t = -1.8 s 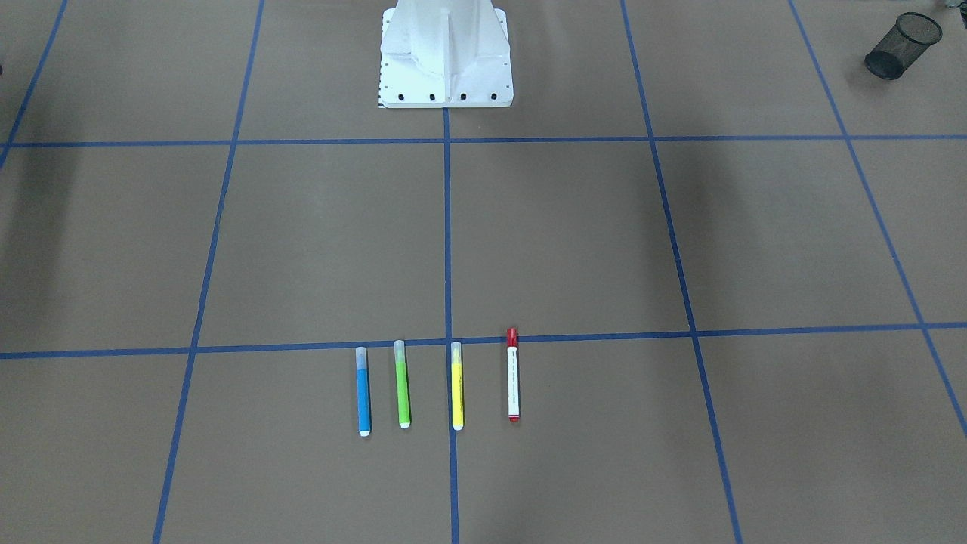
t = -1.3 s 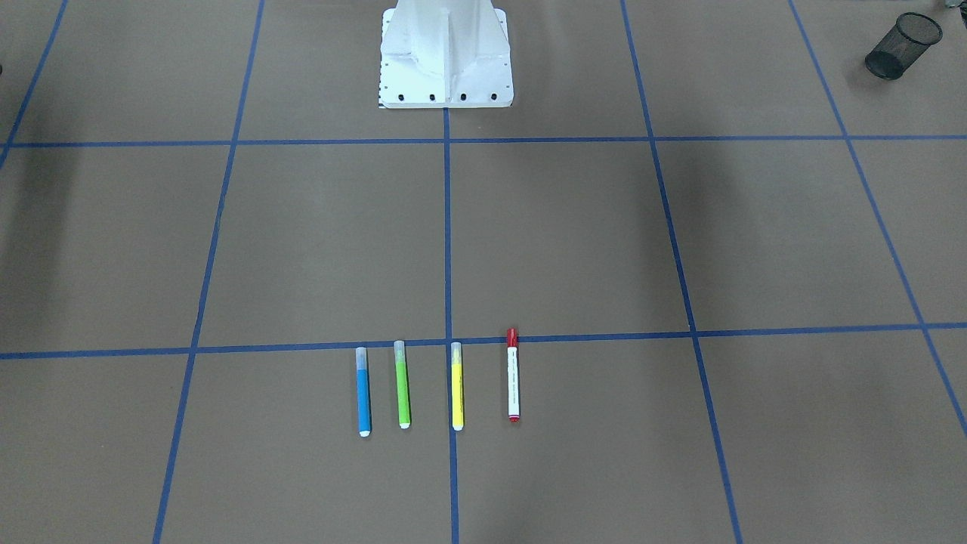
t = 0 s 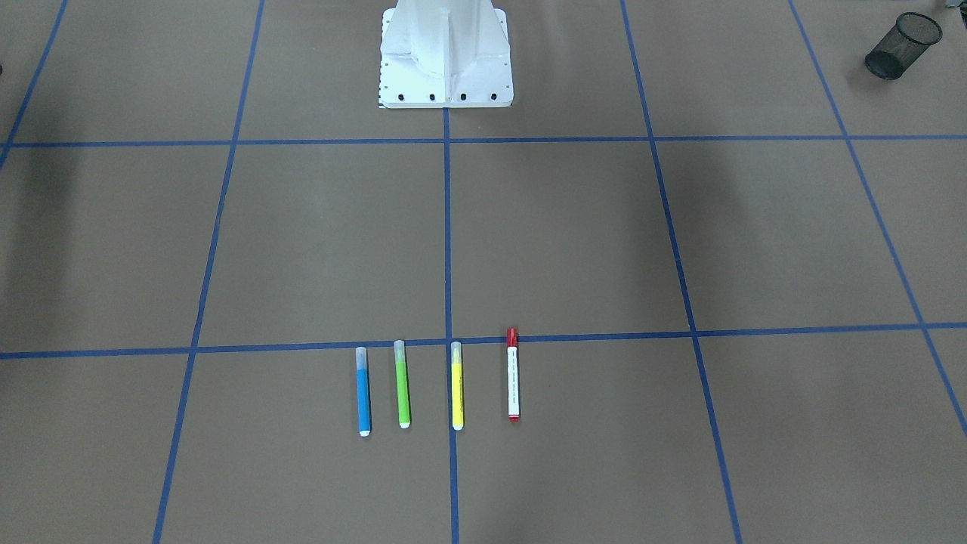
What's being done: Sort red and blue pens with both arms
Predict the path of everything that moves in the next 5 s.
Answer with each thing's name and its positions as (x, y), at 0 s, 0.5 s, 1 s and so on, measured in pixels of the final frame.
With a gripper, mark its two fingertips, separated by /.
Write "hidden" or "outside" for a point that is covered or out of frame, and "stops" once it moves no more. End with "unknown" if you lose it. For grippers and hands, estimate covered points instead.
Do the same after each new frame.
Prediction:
robot's left gripper: outside outside/(922, 282) (862, 352)/(793, 329) (676, 355)/(611, 336) (553, 345)/(493, 332) (537, 344)/(486, 333) (529, 346)/(492, 339) (525, 353)/(493, 349) stops
robot's right gripper: outside outside outside (3, 255)/outside (18, 258)/outside (27, 261)/outside (54, 270)/outside (63, 271)/outside stops

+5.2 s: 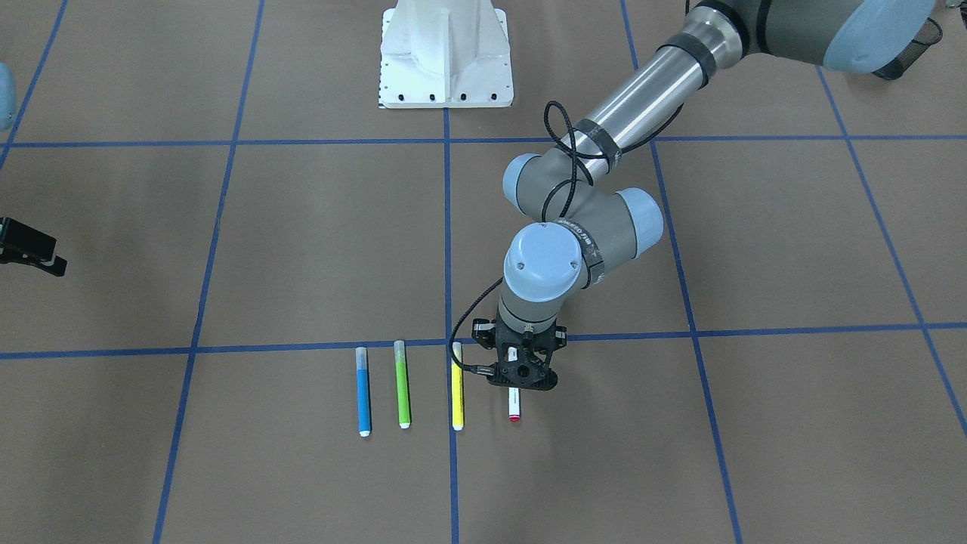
red and white marker: (512, 375) (518, 384) (553, 394) (647, 405) (739, 414) (797, 398) (832, 388) (831, 387) (830, 386) (829, 385) (837, 384)
robot's left gripper: (519, 355)/(496, 352) (513, 358)/(504, 357) (559, 381)/(549, 381) (629, 395)/(619, 395) (733, 381)/(723, 382) (815, 363)/(805, 362) stops
robot's right gripper: (64, 272)/outside (65, 271)/outside (107, 282)/(40, 294) (244, 325)/(175, 334) (338, 359)/(273, 366) (373, 370)/(314, 375) (386, 370)/(334, 375) (389, 365)/(344, 369) (382, 369)/(346, 372) (376, 371)/(349, 373) (369, 372)/(358, 373)

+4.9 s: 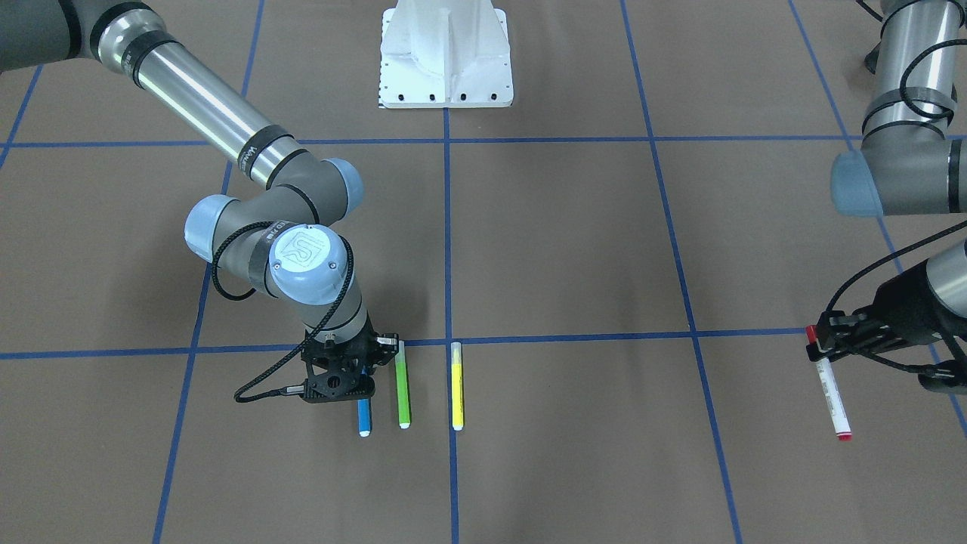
red and white marker: (828, 384) (875, 385) (921, 386) (946, 387) hidden hidden hidden hidden hidden hidden hidden
blue pen: (363, 391) (314, 393) (264, 394) (239, 394) hidden hidden hidden hidden hidden hidden hidden
robot's left gripper: (816, 357)/(806, 356) (817, 357)/(807, 356) (868, 361)/(858, 360) outside outside outside outside outside outside outside outside
robot's right gripper: (371, 372)/(355, 373) (369, 379)/(358, 380) (312, 376)/(300, 375) (186, 363)/(171, 365) (12, 374)/outside outside outside outside outside outside outside

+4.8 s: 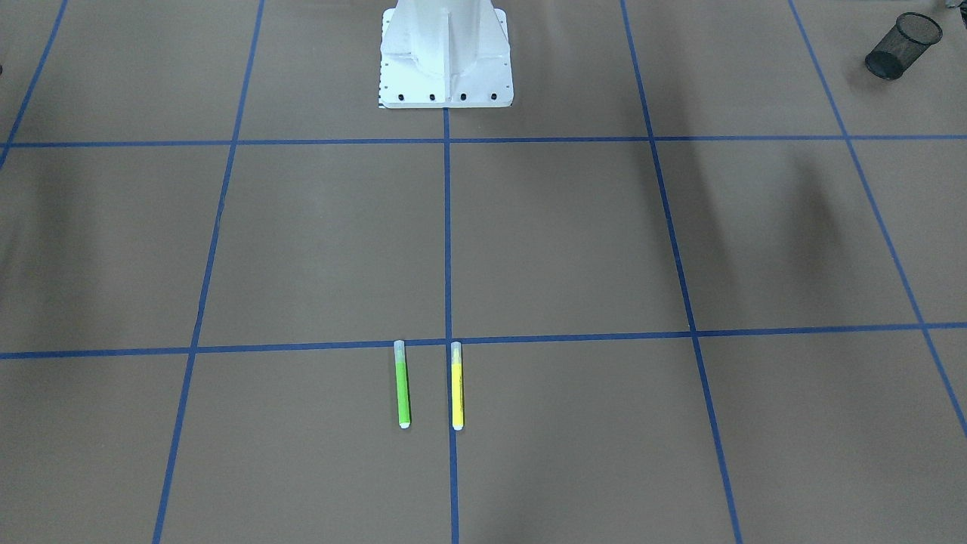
red and white marker: hidden hidden (932, 6) (928, 8) (922, 10) (917, 15) (915, 25) (907, 36) stops
robot's left gripper: outside outside outside outside outside/(911, 1) outside/(906, 3) (906, 6)/(907, 17) (960, 7)/(965, 39) outside outside outside

